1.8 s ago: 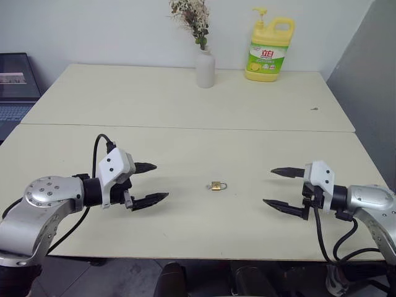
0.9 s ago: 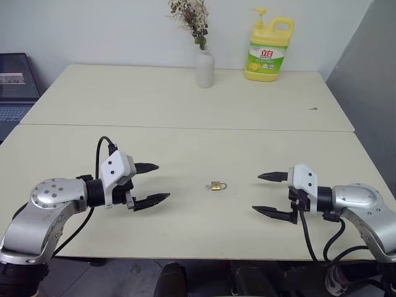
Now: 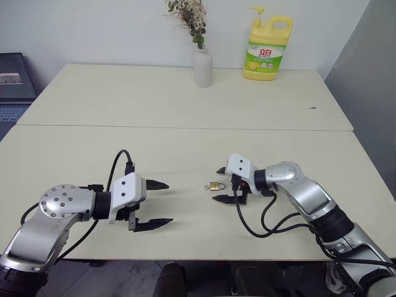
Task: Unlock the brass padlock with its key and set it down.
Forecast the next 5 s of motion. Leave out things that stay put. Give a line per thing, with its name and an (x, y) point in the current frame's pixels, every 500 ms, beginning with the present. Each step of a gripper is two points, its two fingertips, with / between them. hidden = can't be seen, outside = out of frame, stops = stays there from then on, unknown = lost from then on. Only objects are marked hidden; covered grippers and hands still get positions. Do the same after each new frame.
brass padlock: (218, 186) (218, 186) (223, 183) (239, 166) (241, 157) (236, 155) (234, 156) stops
small silver key: (209, 187) (209, 187) (214, 184) (230, 166) (231, 156) (226, 155) (225, 156) stops
left gripper: (170, 187)/(173, 219) (168, 189)/(171, 222) (173, 184)/(178, 214) (193, 161)/(200, 189) (210, 146)/(218, 172) (221, 142)/(228, 162) (226, 150)/(228, 156) (226, 151)/(227, 155) (227, 152)/(228, 154) (225, 148)/(227, 156) (221, 144)/(227, 160)
right gripper: (216, 172)/(212, 198) (212, 179)/(209, 196) (218, 179)/(218, 187) (235, 160)/(234, 170) (237, 151)/(236, 161) (232, 149)/(231, 160) (231, 149)/(229, 160) stops

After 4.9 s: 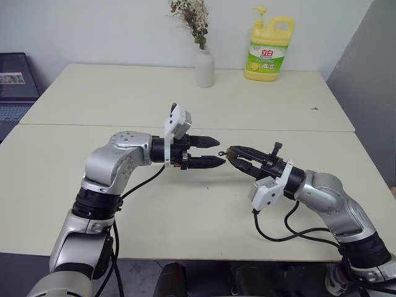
brass padlock: (233, 153) (233, 153) (233, 153) (232, 152) (232, 152) (232, 158) (232, 163) (230, 167) (229, 170) (227, 172) (225, 179)
small silver key: (223, 153) (222, 153) (222, 153) (220, 152) (220, 151) (220, 156) (219, 161) (218, 165) (217, 167) (216, 169) (214, 177)
left gripper: (220, 143)/(226, 161) (225, 146)/(230, 159) (229, 150)/(235, 157) (227, 149)/(232, 155) (226, 148)/(230, 154) (226, 153)/(230, 160) (226, 159)/(230, 165) (225, 162)/(228, 170) (223, 164)/(227, 171) (222, 166)/(225, 173) (220, 174)/(224, 180)
right gripper: (230, 147)/(228, 159) (228, 147)/(227, 160) (227, 147)/(226, 160) (243, 145)/(239, 161) (259, 147)/(253, 160) (250, 153)/(247, 162) (242, 159)/(241, 163) (241, 163)/(241, 166) (246, 168)/(245, 173) (251, 172)/(250, 179) (252, 173)/(248, 197)

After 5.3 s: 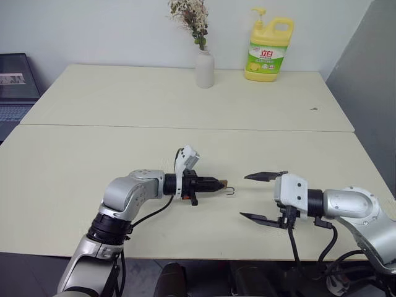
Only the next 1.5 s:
left gripper: (220, 181)/(225, 186) (223, 183)/(226, 187) (213, 170)/(225, 186) (181, 172)/(190, 199)
right gripper: (244, 178)/(239, 213) (244, 178)/(239, 212) (249, 180)/(244, 213) (257, 181)/(251, 213)

